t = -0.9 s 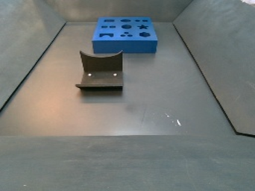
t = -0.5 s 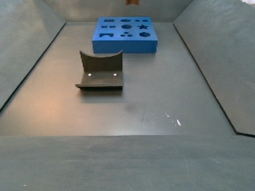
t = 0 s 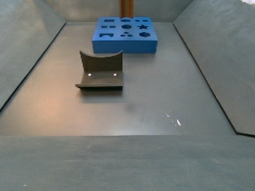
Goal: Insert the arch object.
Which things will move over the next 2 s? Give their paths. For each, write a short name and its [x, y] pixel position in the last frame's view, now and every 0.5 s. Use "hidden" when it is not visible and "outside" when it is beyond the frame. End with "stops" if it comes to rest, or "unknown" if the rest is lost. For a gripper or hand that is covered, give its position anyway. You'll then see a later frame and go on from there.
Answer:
brown arch peg: [126, 9] [119, 14] [110, 17] [106, 18] [106, 18]

